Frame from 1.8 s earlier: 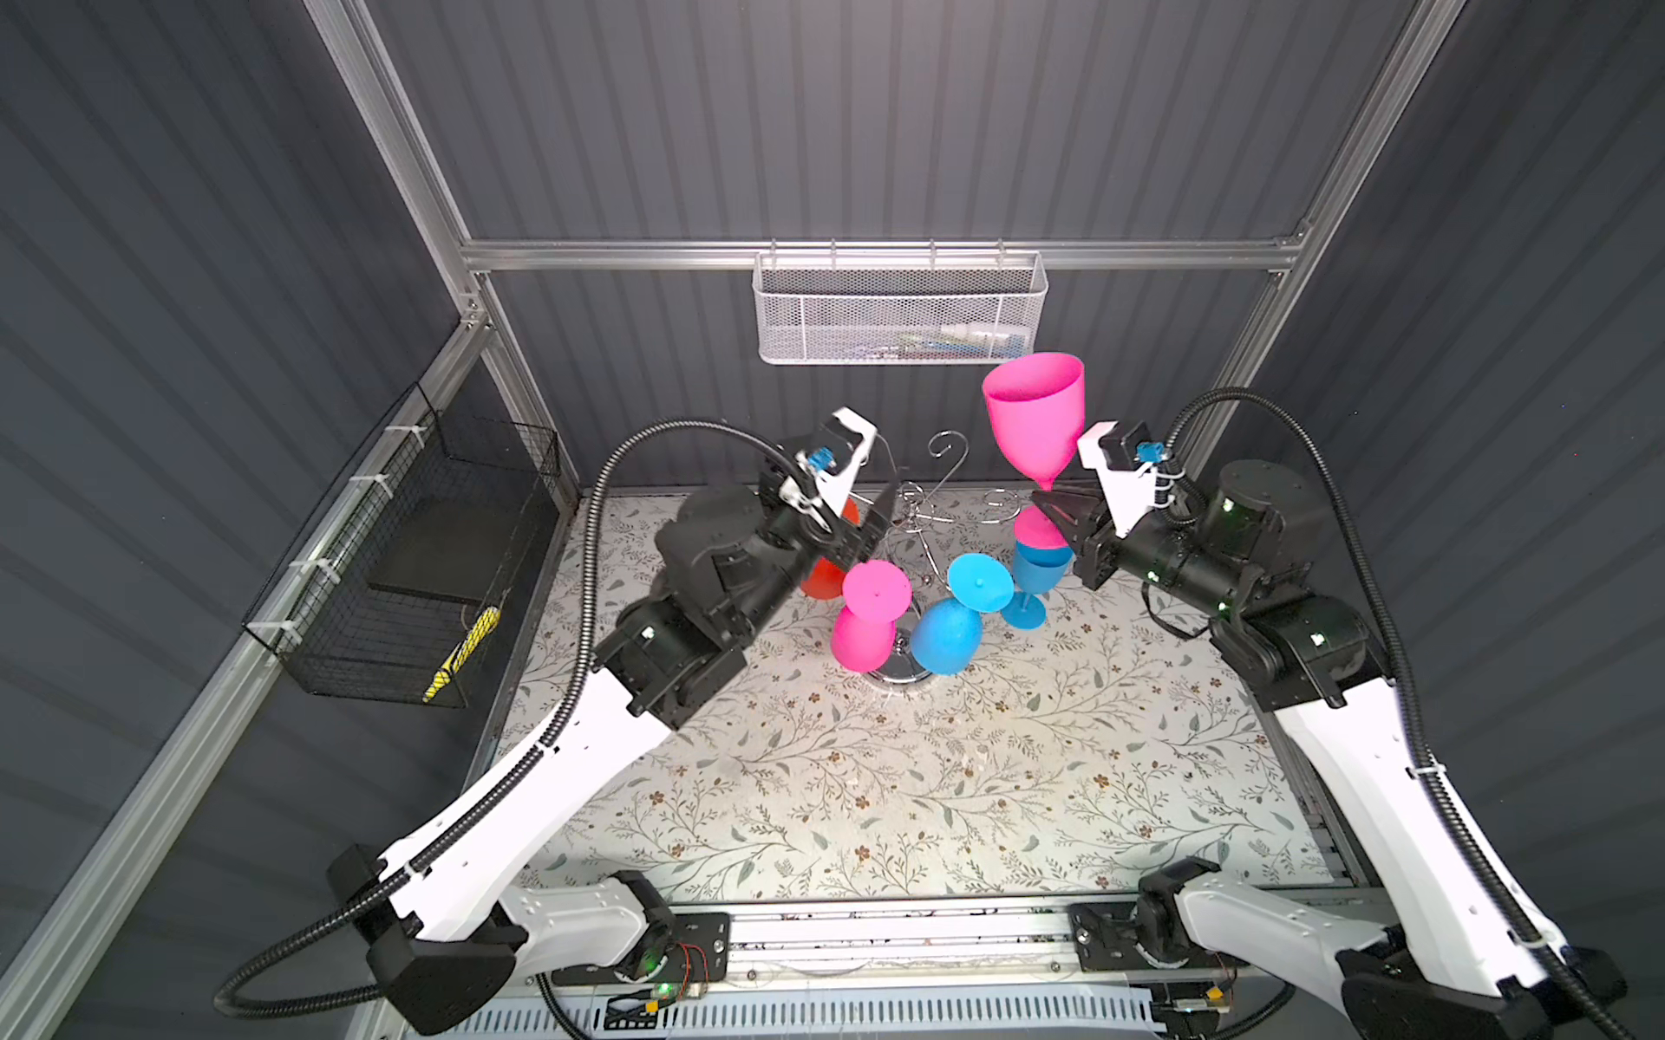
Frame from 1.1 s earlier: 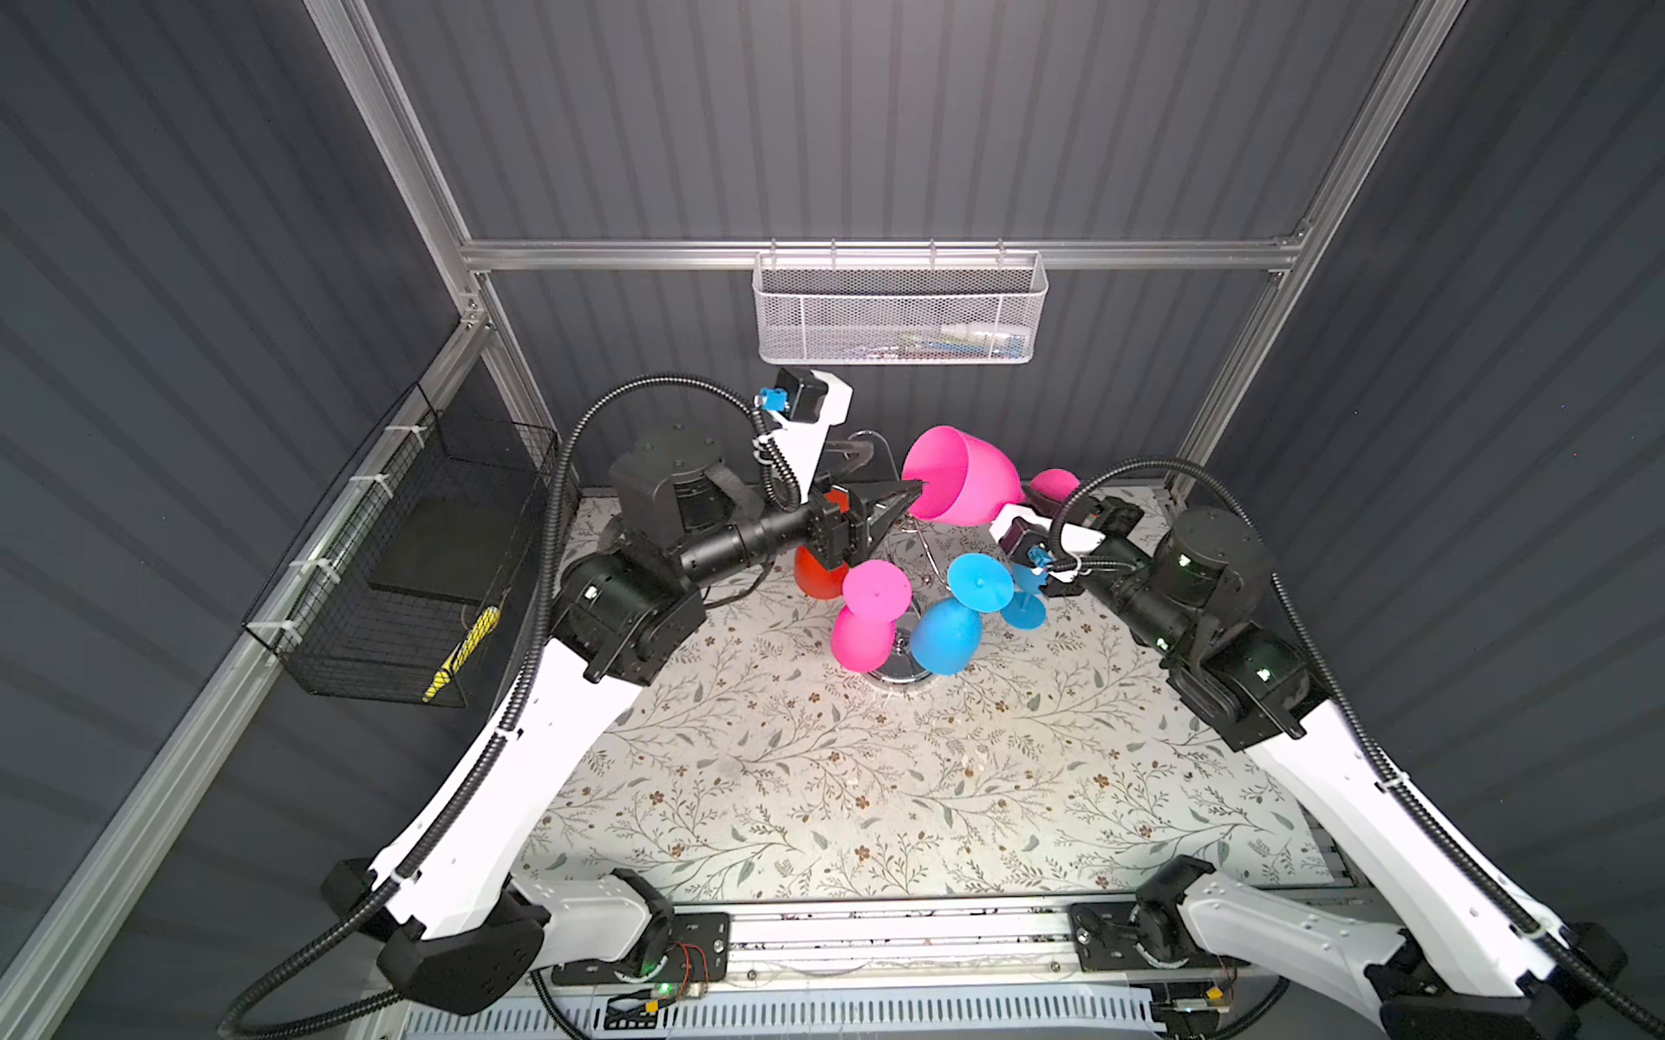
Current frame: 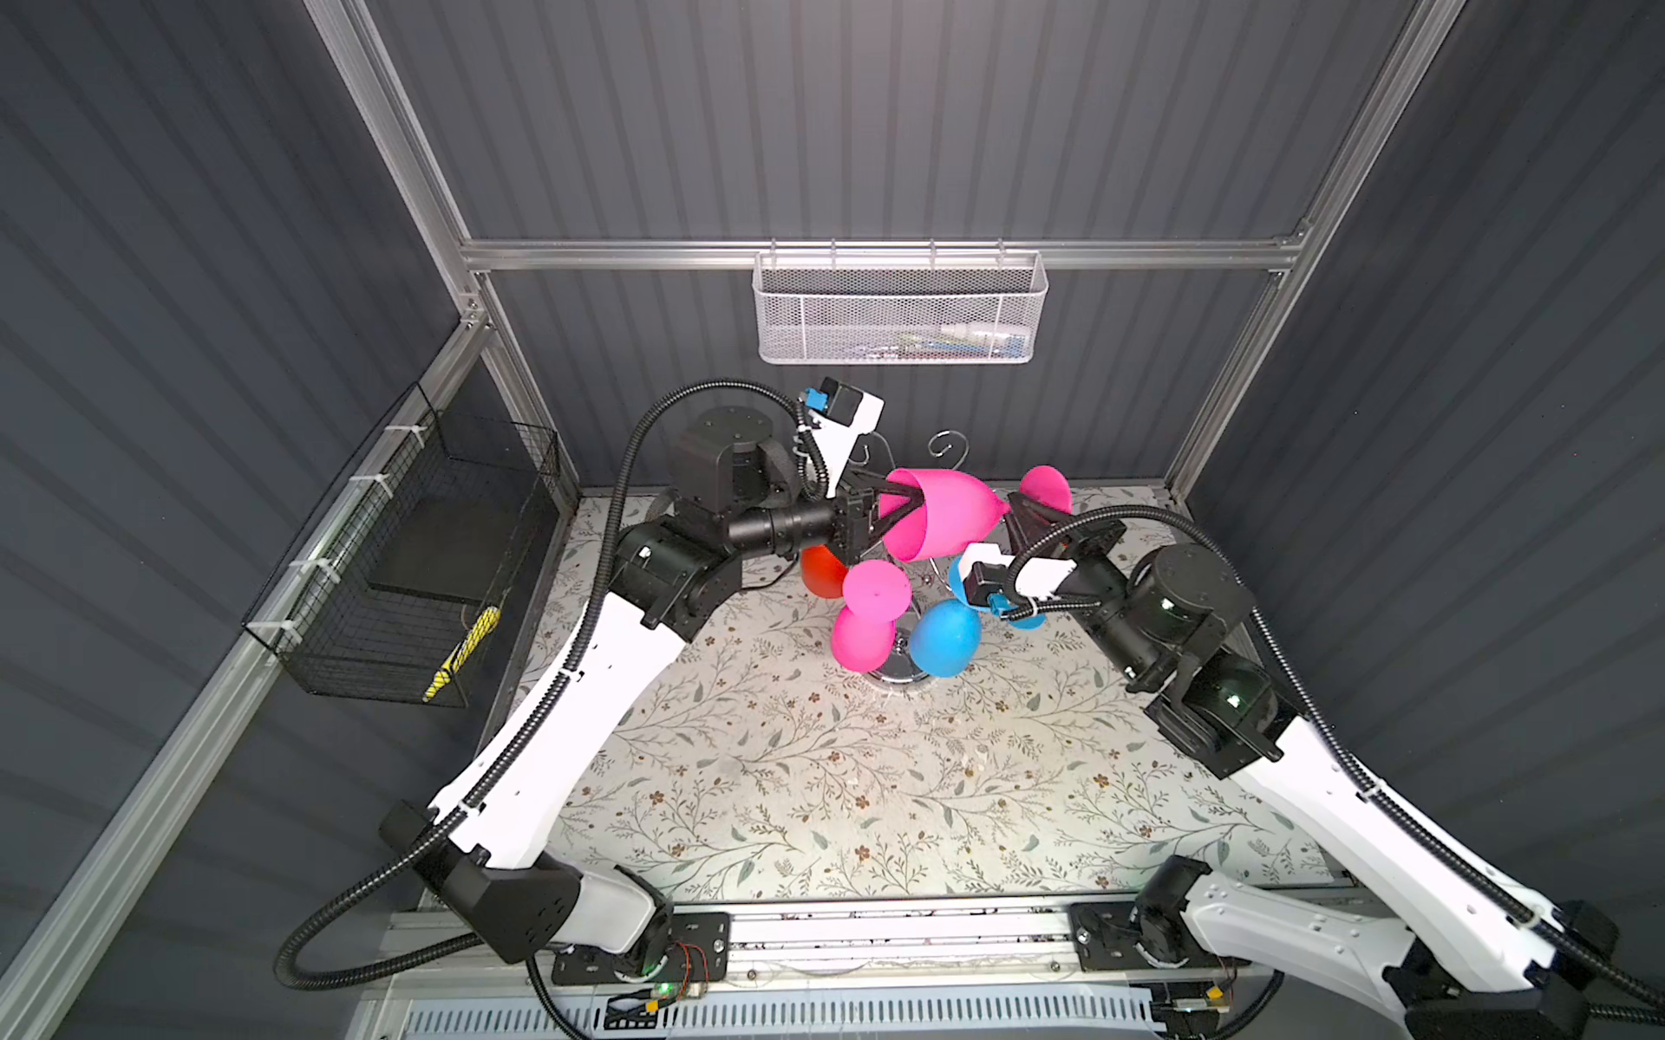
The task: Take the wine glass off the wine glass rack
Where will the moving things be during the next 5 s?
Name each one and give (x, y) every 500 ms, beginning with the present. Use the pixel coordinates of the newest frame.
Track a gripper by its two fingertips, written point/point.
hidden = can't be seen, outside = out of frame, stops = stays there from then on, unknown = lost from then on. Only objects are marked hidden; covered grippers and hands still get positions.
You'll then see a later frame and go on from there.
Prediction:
pink wine glass: (960, 510) (954, 510) (899, 478) (820, 451) (739, 467) (701, 498) (729, 534) (764, 562) (770, 579) stops
robot's left gripper: (918, 494)/(923, 498) (915, 494)/(916, 495) (866, 464)/(868, 465) (765, 452)/(767, 453) (677, 474)/(679, 474) (676, 505)/(678, 505) (707, 525)/(709, 525) (736, 551)/(737, 551) (752, 563)/(753, 563) stops
robot's right gripper: (1007, 502)/(1011, 495) (987, 516)/(1027, 456) (999, 504)/(1064, 442) (1020, 508)/(1102, 450) (1027, 524)/(1114, 470) (1051, 518)/(1150, 472) (1071, 524)/(1176, 480) stops

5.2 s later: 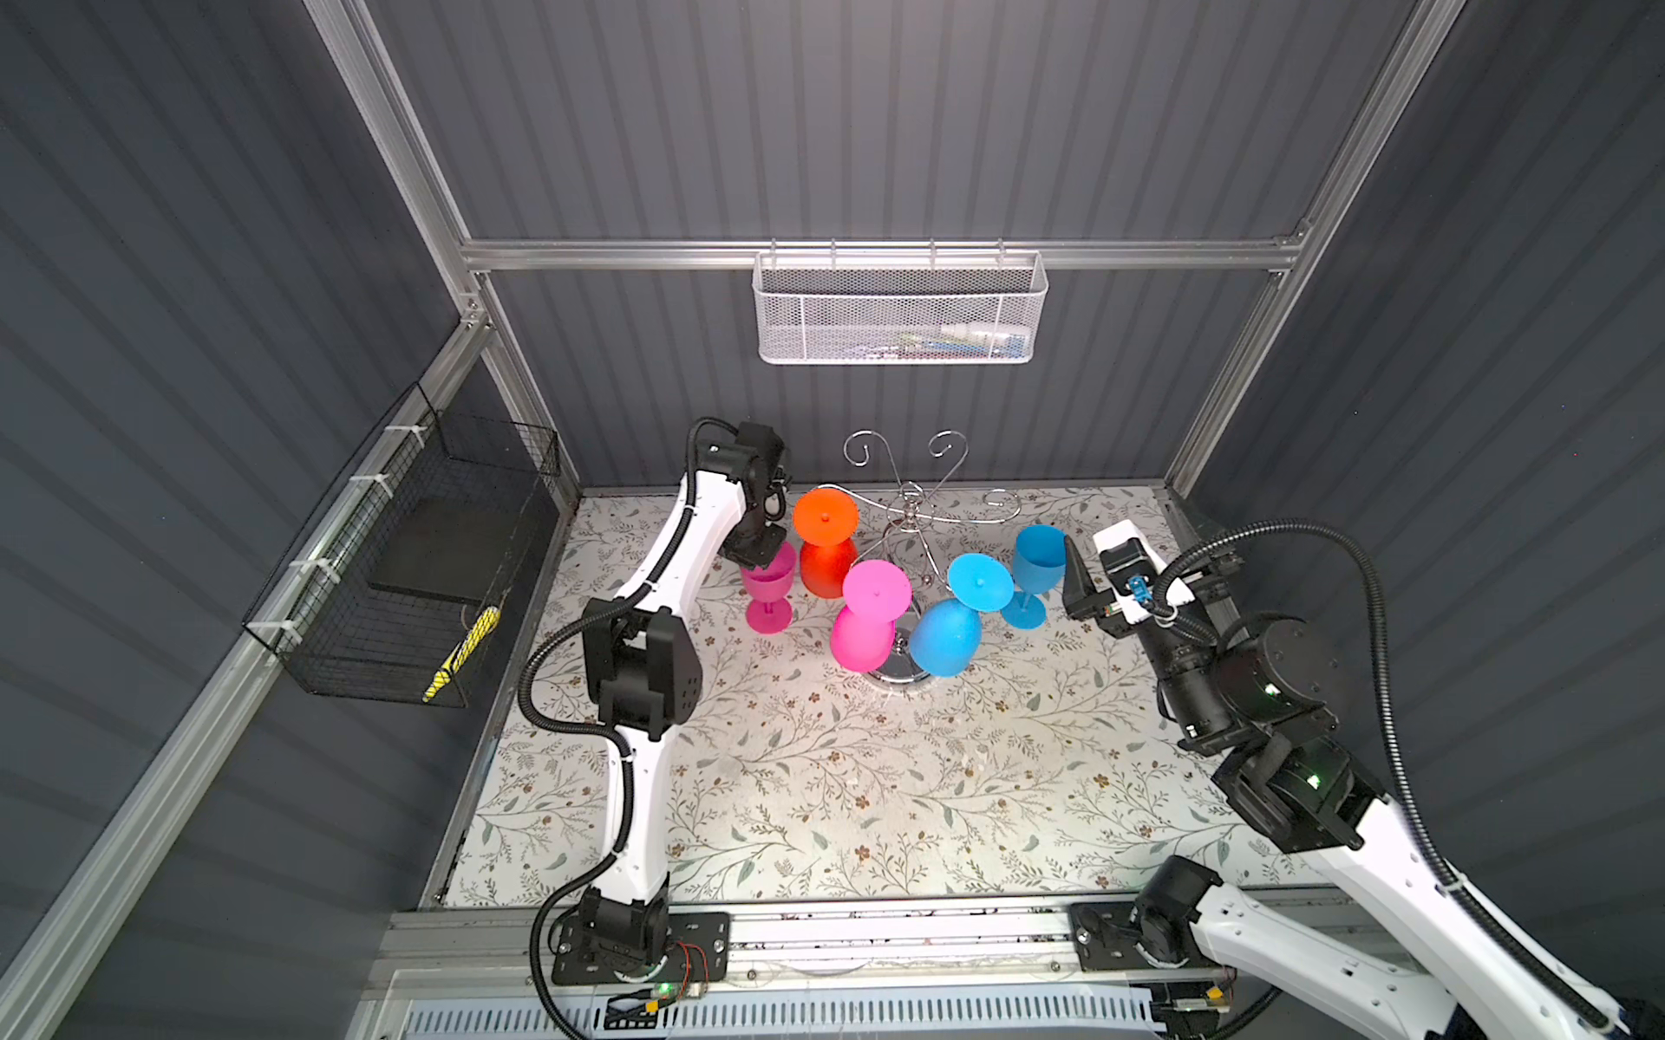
robot's left gripper: (741, 560)/(751, 565) (722, 550)/(753, 560) (693, 508)/(737, 513) (679, 490)/(728, 491) (707, 462)/(752, 468) (749, 482)/(779, 484) (772, 524)/(786, 512) (789, 530)/(793, 516) (816, 537)/(820, 525) stops
robot's right gripper: (1069, 536)/(1167, 489) (1069, 536)/(1167, 489) (1077, 516)/(1184, 478) (1109, 486)/(1212, 478) (1059, 499)/(1132, 509) (1046, 511)/(1107, 528) (1054, 533)/(1113, 550) (1051, 549)/(1111, 566) stops

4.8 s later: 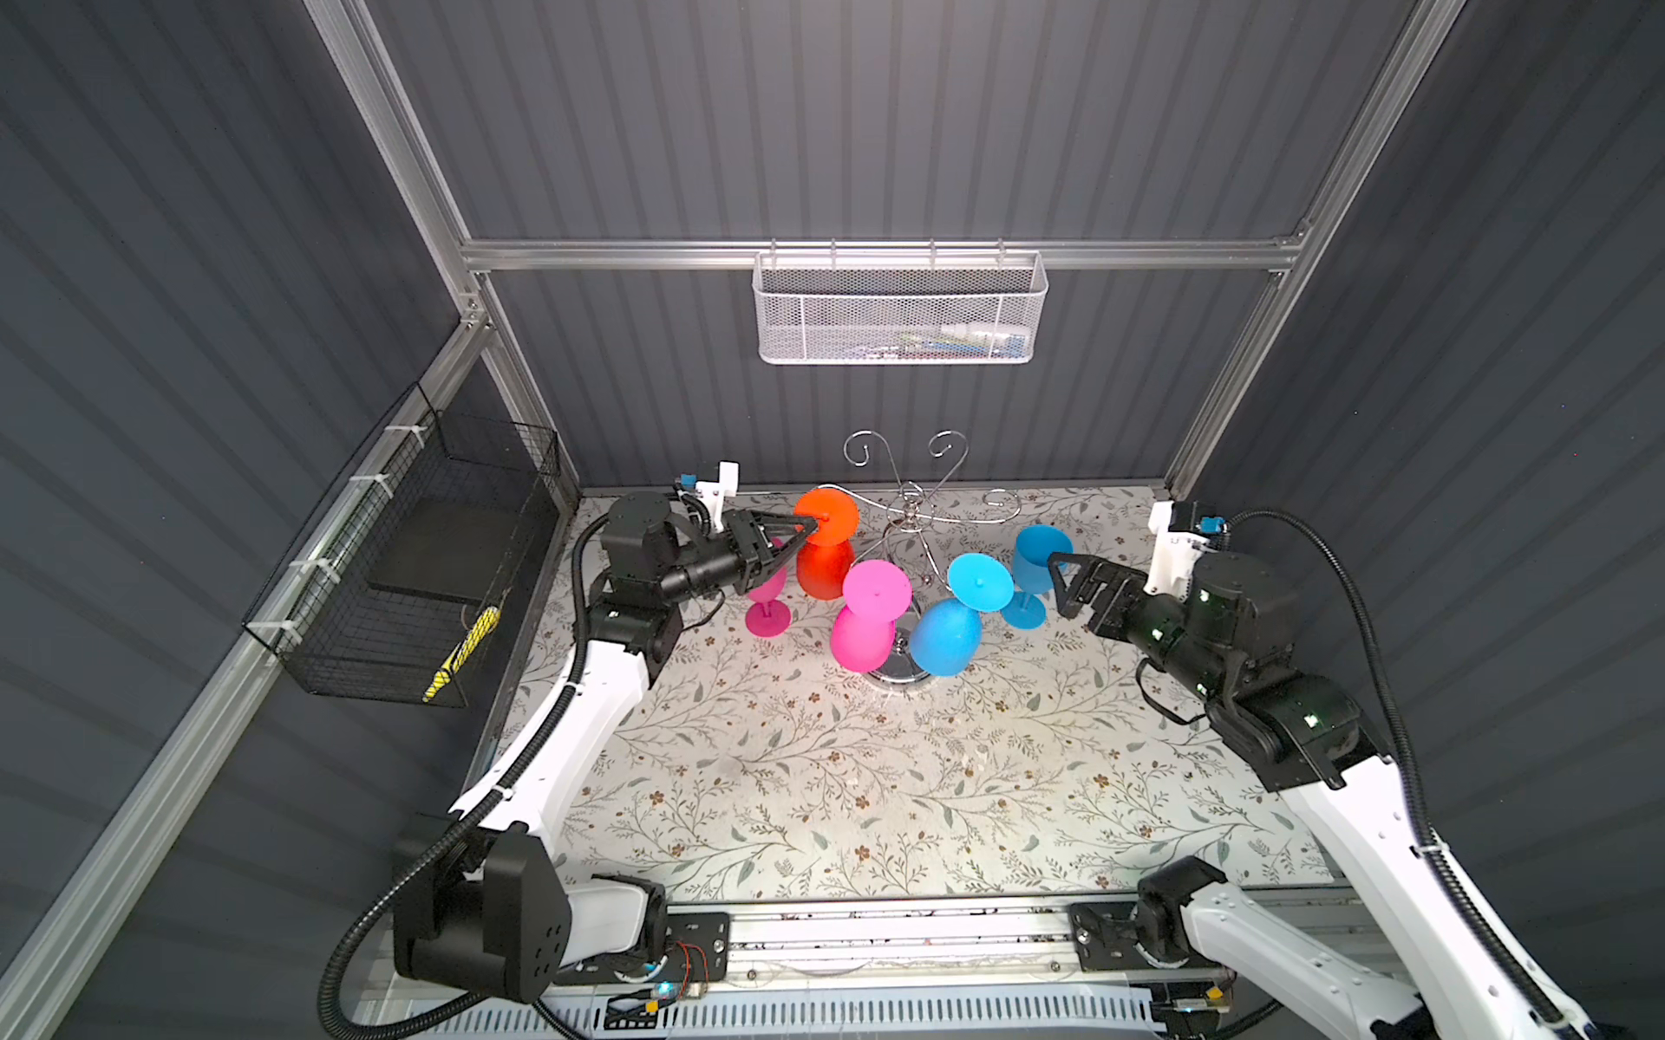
orange-red wine glass: (825, 541) (825, 541) (825, 541) (820, 535) (821, 513) (820, 504) (820, 500) (841, 494) (842, 513) (841, 534) (818, 545)
robot's left gripper: (811, 530)/(814, 523) (809, 527)/(811, 522) (808, 524)/(810, 521) (808, 525)/(808, 524) (806, 497)/(806, 496) (804, 491)/(804, 490) (807, 485)/(807, 484) (827, 477)/(827, 476) (841, 491)/(841, 490) (833, 520)/(833, 519) (812, 541)/(812, 540)

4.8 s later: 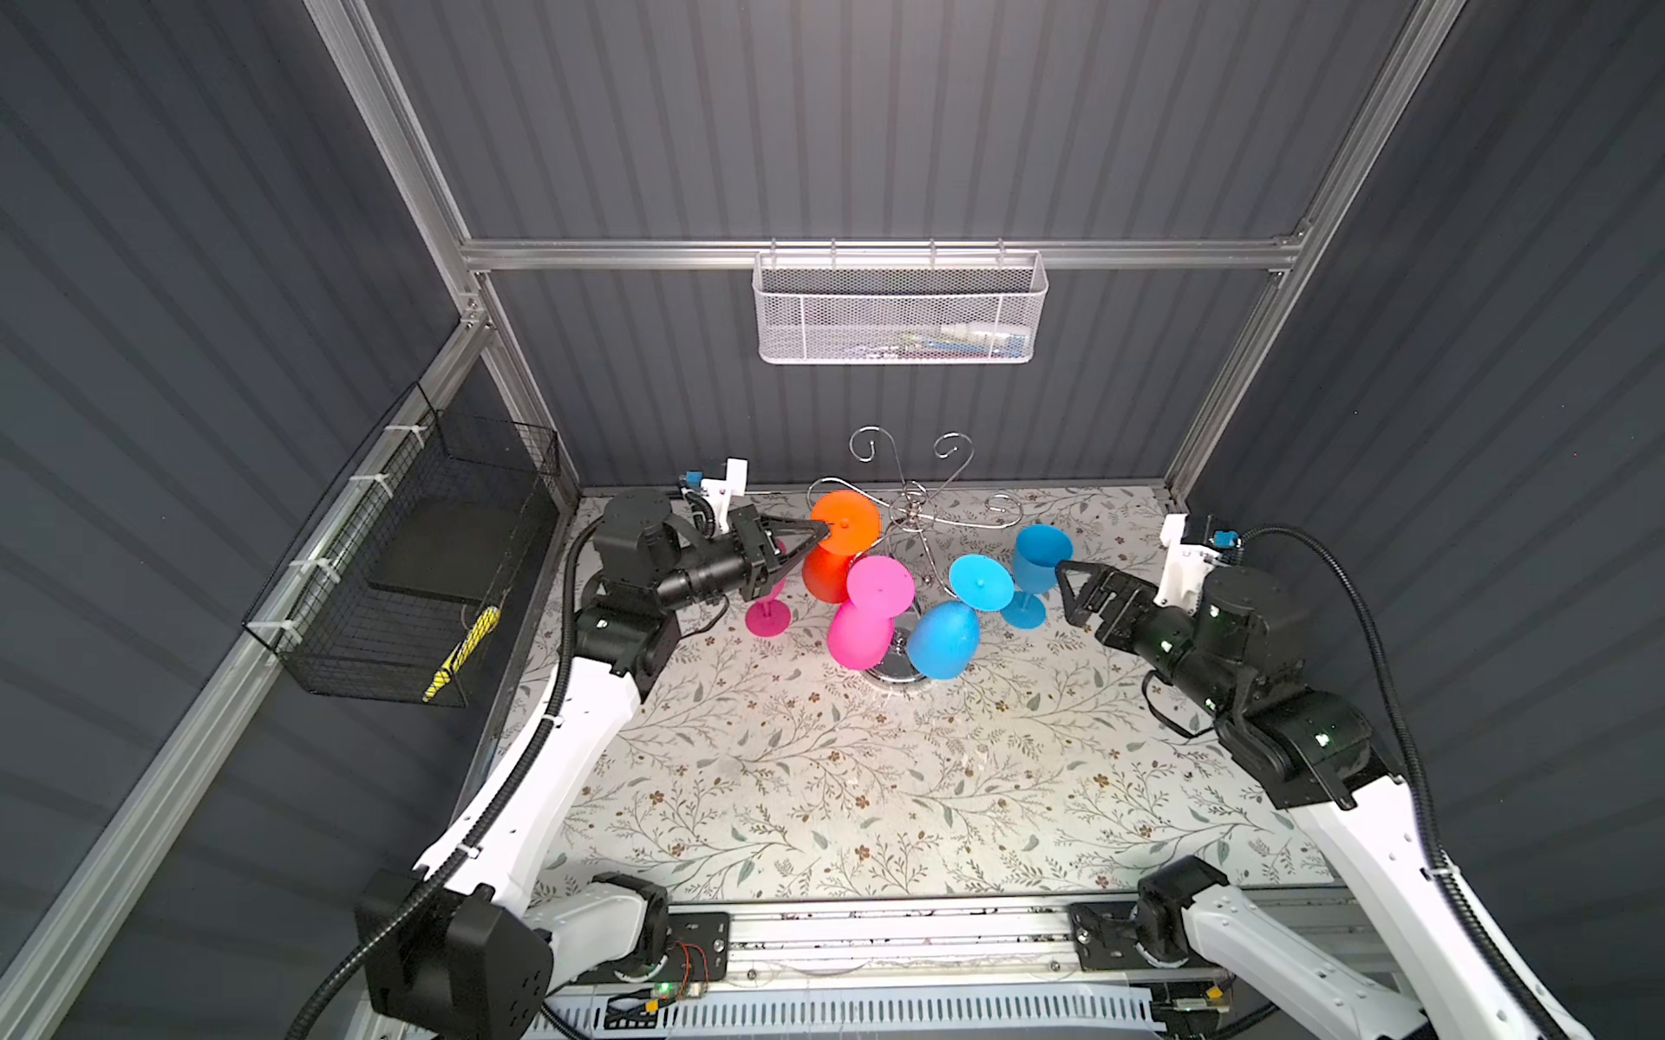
orange-red wine glass: (840, 546) (785, 543) (733, 523) (712, 445) (830, 438) (937, 450) (981, 460) (1002, 468) (1001, 470) (1014, 466) (1045, 461)
robot's left gripper: (826, 530)/(826, 529) (790, 552)/(790, 552) (730, 534)/(731, 533) (737, 465)/(739, 465) (858, 493)/(859, 494) (957, 551)/(958, 553) (987, 565)/(987, 567) (999, 572)/(1000, 574) (1000, 573)/(1000, 575) (1003, 572)/(1003, 574) (931, 492)/(963, 529)
robot's right gripper: (1061, 565)/(1118, 587) (1063, 568)/(1121, 589) (1072, 573)/(1130, 593) (1061, 566)/(1119, 582) (1028, 511)/(1078, 510) (1014, 503)/(1044, 498) (1009, 522)/(1024, 520) (1003, 527)/(1013, 527) (1001, 530)/(1010, 530) (1000, 533)/(1004, 533) (1043, 523)/(1049, 520)

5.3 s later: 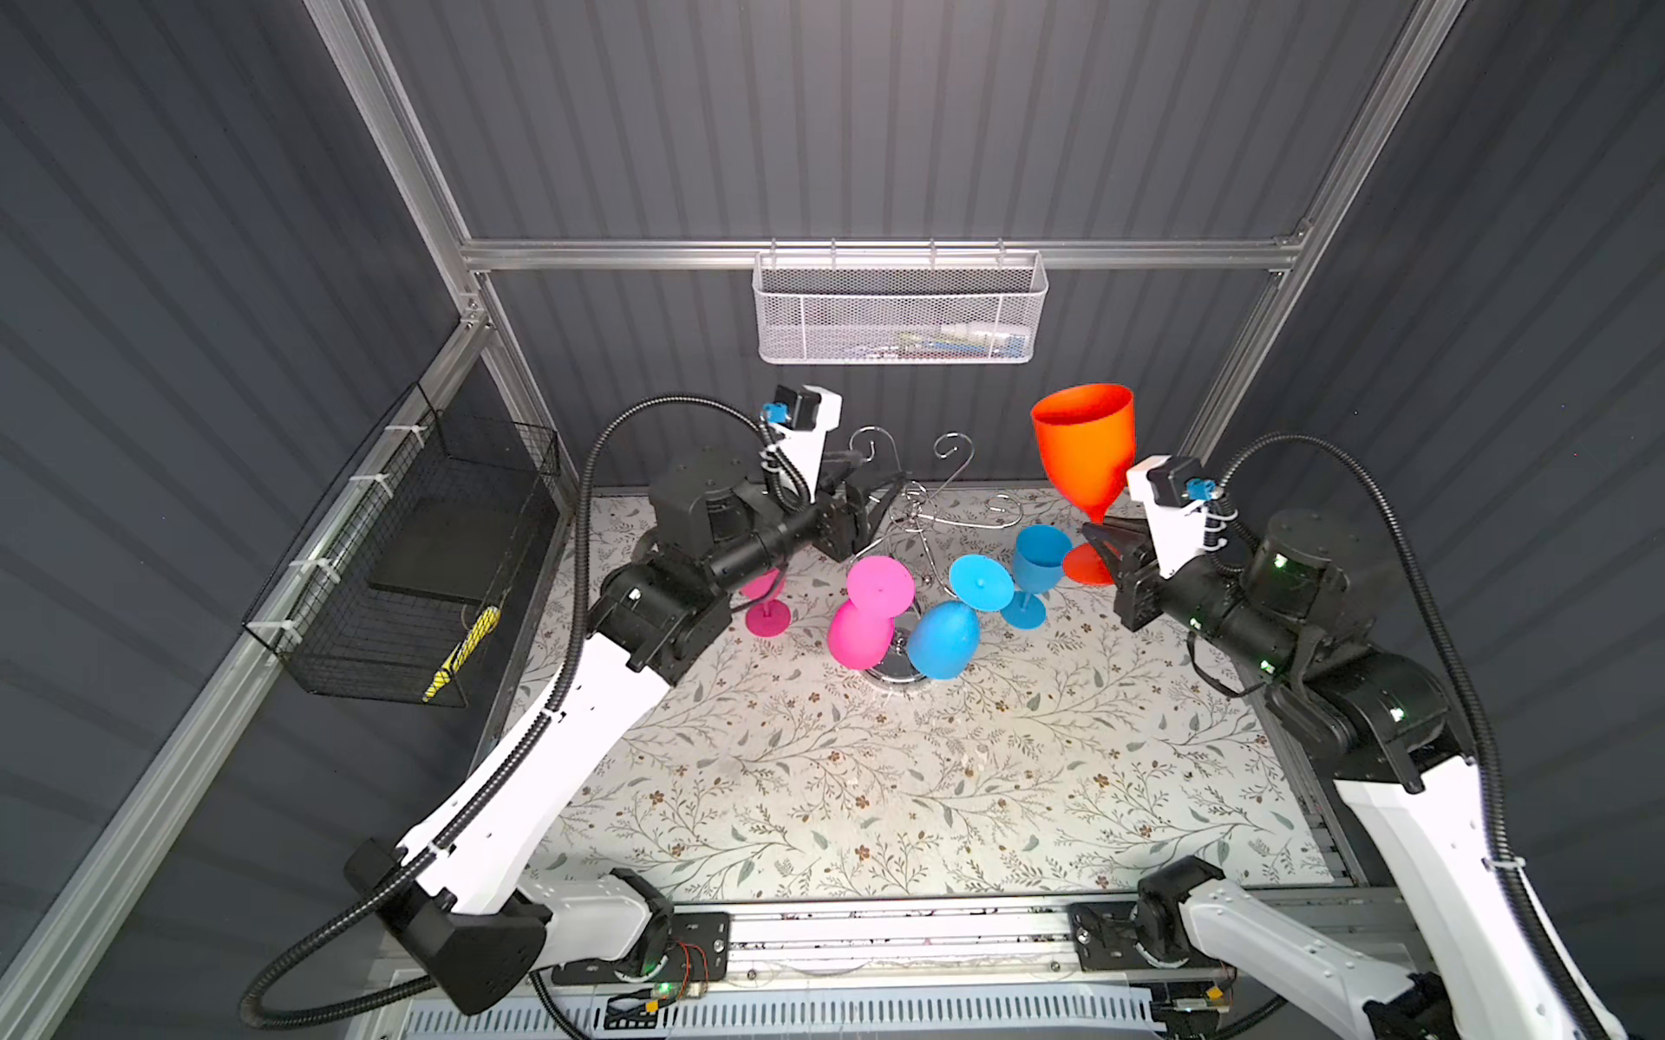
orange-red wine glass: (1087, 465) (1025, 523) (1015, 527) (1005, 535) (996, 541) (996, 543) (992, 531) (937, 479) (802, 441) (702, 487) (663, 588)
robot's left gripper: (860, 456)/(900, 475) (904, 489)/(925, 488) (914, 498)/(929, 497) (928, 522)/(940, 521) (942, 534)/(948, 534) (942, 533)/(942, 533) (940, 524)/(940, 524) (884, 483)/(884, 483) (750, 433)/(751, 433) (633, 480)/(634, 480) (665, 575)/(666, 575)
robot's right gripper: (1085, 527)/(1093, 522) (1068, 556)/(1075, 548) (1065, 551)/(1072, 542) (1056, 555)/(1061, 546) (1049, 558)/(1054, 550) (1049, 558)/(1054, 550) (1031, 586)/(1074, 514) (1054, 570)/(1129, 501) stops

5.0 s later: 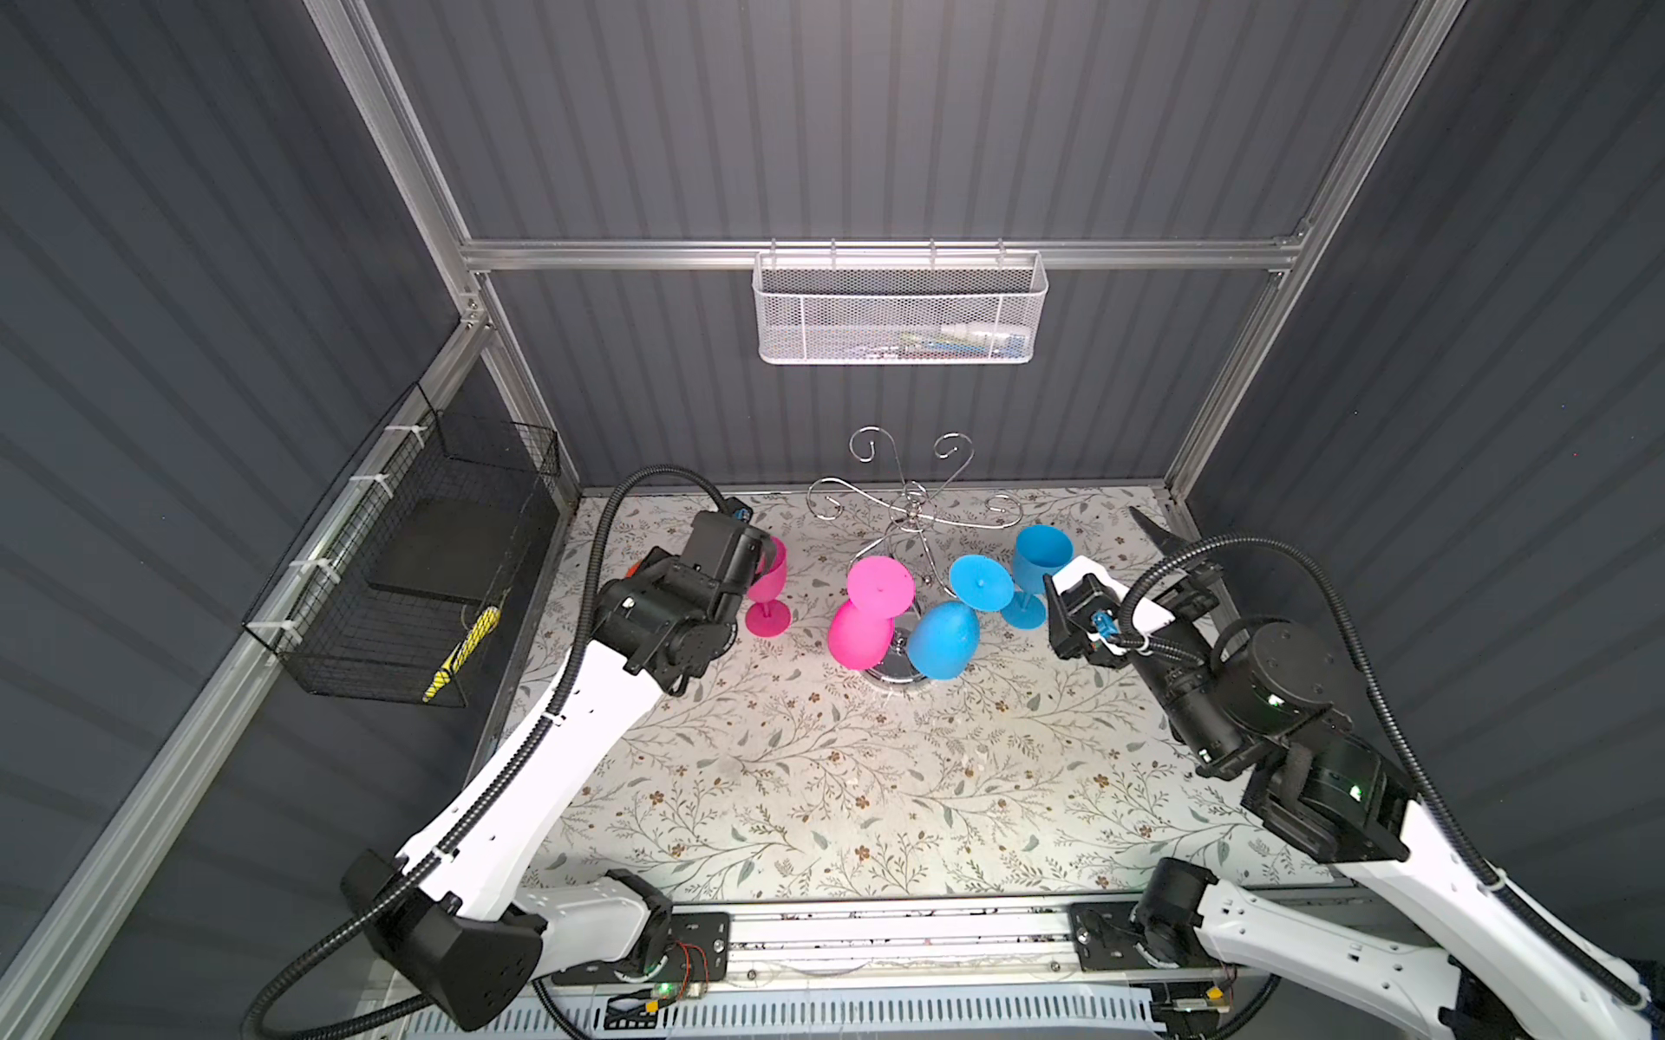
orange-red wine glass: (663, 588) (736, 679) (767, 679) stops
robot's left gripper: (665, 575)/(666, 575) (709, 655)/(710, 656) (737, 657)/(738, 658) (738, 658)/(739, 658) (733, 653)/(744, 656) (728, 638)/(748, 643) (703, 576)/(732, 580) (698, 556)/(730, 560) (709, 548)/(740, 552) stops
robot's right gripper: (1048, 574)/(1130, 509) (1051, 580)/(1134, 516) (1050, 586)/(1132, 521) (1049, 588)/(1130, 523) (1047, 588)/(1128, 523) (1052, 588)/(1135, 524) (1064, 564)/(1161, 523) (1077, 551)/(1146, 556) (1041, 577)/(1050, 600) (1030, 574)/(1026, 598) (1009, 582)/(1006, 598)

